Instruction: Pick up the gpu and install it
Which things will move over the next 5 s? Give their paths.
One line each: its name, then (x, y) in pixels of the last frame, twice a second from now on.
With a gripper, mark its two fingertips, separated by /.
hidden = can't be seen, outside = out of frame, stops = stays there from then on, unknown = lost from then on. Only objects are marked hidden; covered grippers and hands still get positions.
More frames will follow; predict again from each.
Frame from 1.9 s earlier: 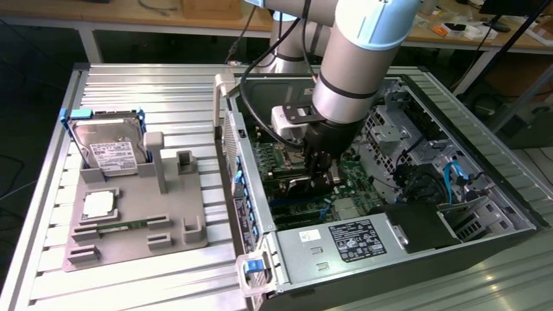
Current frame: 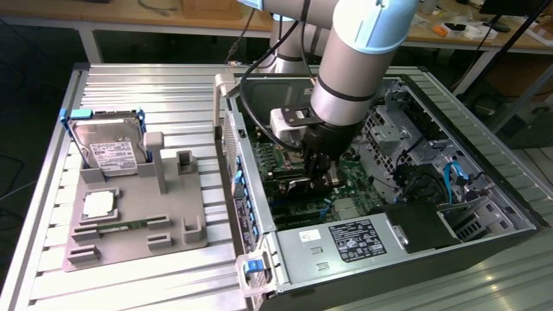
gripper: (307, 181)/(310, 189) (307, 181)/(310, 189) (306, 181)/(309, 189) (306, 175)/(312, 189) (312, 175)/(312, 175) (300, 177)/(301, 177) (295, 177)/(296, 178) (291, 174)/(291, 175) (289, 170)/(289, 170) (285, 170)/(285, 170) (280, 171)/(280, 171)

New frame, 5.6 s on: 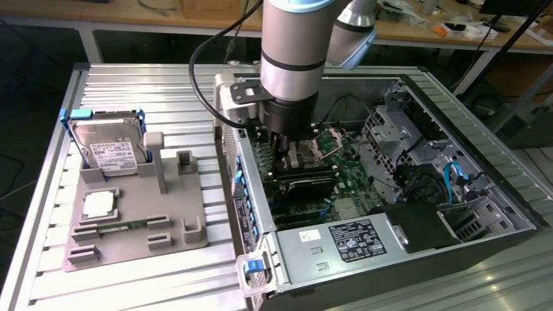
gripper: (279, 171)/(280, 171) (279, 169)/(279, 169) (280, 161)/(280, 161) (279, 159)/(279, 159) (282, 159)/(282, 159) (284, 158)/(284, 158) (277, 157)/(277, 157) (273, 158)/(273, 158) (269, 159)/(269, 159) (263, 160)/(263, 160) (261, 161)/(261, 161)

